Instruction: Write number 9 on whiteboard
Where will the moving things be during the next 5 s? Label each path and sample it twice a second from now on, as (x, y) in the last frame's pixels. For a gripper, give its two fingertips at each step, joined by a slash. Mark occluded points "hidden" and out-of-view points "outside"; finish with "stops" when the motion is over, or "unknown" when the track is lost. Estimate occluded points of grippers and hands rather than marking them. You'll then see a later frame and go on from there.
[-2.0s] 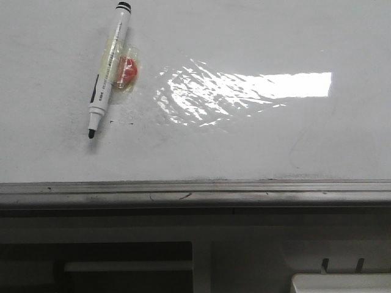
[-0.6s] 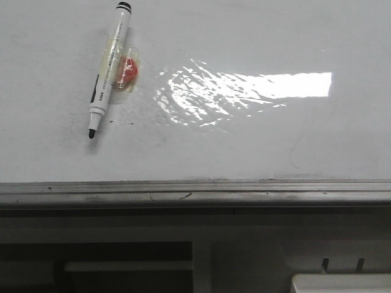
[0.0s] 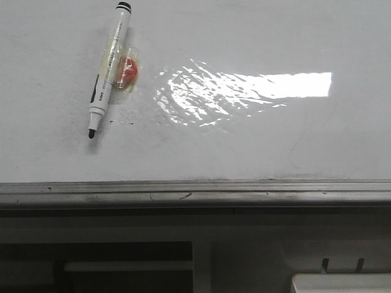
white marker with taped red magnet: (110, 70) (110, 70) (109, 69) (109, 67) (109, 67) (109, 67) (109, 67) (110, 66) (111, 65) (127, 53) (136, 62)
left gripper: outside outside outside outside outside outside (78, 82)/(64, 82) (92, 89)/(79, 88) (110, 98)/(98, 95) (101, 104)/(90, 87) (94, 109)/(84, 83)
right gripper: outside outside outside outside outside outside outside outside outside (206, 67)/(264, 64) (139, 44)/(213, 49)

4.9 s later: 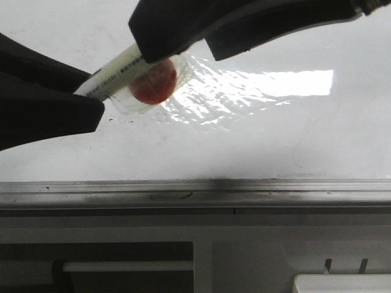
white marker with taped red magnet: (132, 66) (152, 44) (172, 22) (192, 4) (203, 6) (182, 39) (208, 71) (204, 92) (167, 93) (148, 87) (119, 81)
left gripper: (100, 116)/(90, 89) (67, 79)/(58, 59) (34, 43)/(26, 30) (7, 13)/(0, 6) outside outside outside outside (133, 120)/(112, 87) (137, 129)/(116, 108) (128, 133)/(106, 120)
right gripper: (139, 44)/(213, 49) outside outside outside outside (186, 16)/(210, 23) (212, 46)/(237, 53) (207, 64)/(236, 72) (172, 65)/(209, 75) (159, 64)/(209, 78) (146, 63)/(212, 81)

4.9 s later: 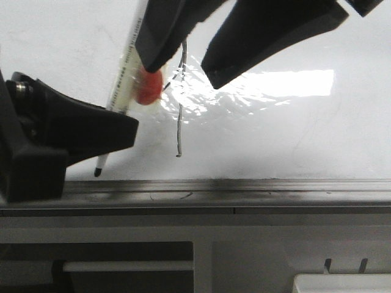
white marker with taped red magnet: (126, 79) (72, 95) (58, 94) (65, 97) (70, 98) stops
left gripper: (135, 132)/(114, 122) (88, 134)/(63, 108) (77, 128)/(54, 104) (83, 122)/(58, 99) (85, 104)/(52, 82) (19, 24)/(18, 11) outside outside outside outside outside
right gripper: (145, 62)/(211, 80) (147, 68)/(219, 85) (147, 72)/(222, 90) (153, 82)/(229, 98) (154, 84)/(230, 99) outside outside outside outside outside outside

